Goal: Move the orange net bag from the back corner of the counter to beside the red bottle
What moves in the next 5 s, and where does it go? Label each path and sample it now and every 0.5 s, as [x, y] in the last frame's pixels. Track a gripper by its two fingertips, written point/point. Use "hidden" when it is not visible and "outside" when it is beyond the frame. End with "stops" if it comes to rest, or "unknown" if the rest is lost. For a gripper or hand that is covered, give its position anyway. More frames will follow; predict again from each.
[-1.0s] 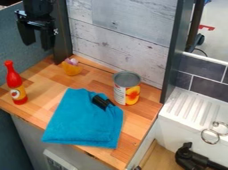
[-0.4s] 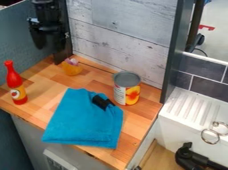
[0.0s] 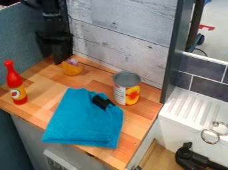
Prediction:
orange net bag: [72, 67] [71, 67] [71, 67] [70, 67] [70, 67] [53, 69] [53, 70] [51, 80] [49, 83] [47, 82] [44, 82]
black robot gripper: [46, 57]/[64, 61] [50, 62]/[66, 65] [54, 67]/[67, 68] [59, 72]/[68, 72] [60, 74]/[69, 73] [42, 77]/[52, 76] [42, 78]/[52, 76] [40, 88]/[50, 87] [36, 90]/[51, 88] [42, 77]/[62, 76] [54, 60]/[75, 61]

